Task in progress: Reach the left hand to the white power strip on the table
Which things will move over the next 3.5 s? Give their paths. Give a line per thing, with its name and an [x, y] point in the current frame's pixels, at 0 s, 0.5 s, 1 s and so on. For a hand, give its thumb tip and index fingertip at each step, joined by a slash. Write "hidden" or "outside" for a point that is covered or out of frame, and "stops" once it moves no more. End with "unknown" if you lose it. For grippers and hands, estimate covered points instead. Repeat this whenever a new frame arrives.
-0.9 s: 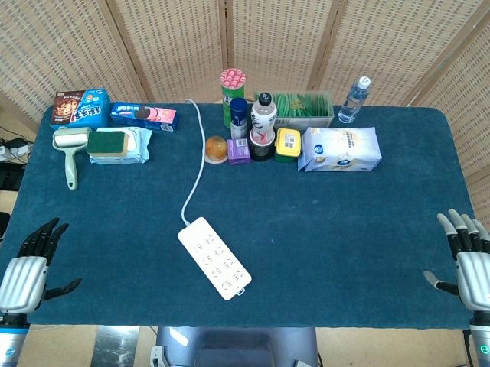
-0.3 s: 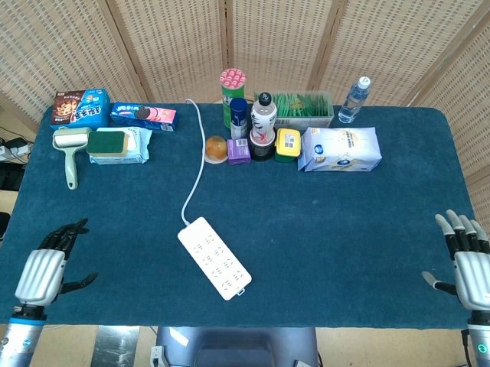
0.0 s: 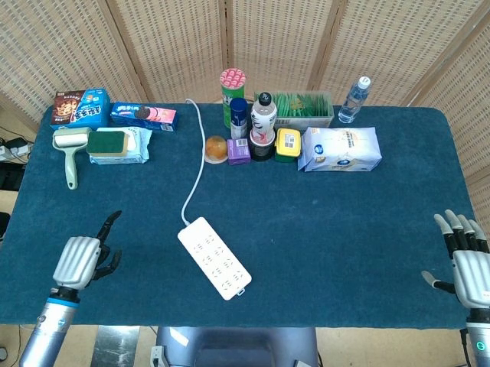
left robot hand: [120, 251]/[120, 212] [163, 248]/[170, 234] [180, 247]/[187, 233] [185, 247]/[191, 235] [188, 245]/[194, 234] stops
right robot hand: [423, 272]/[436, 216] [426, 271]/[440, 214] [427, 271]/[441, 214] [427, 271]/[442, 213] [428, 271]/[443, 213] stops

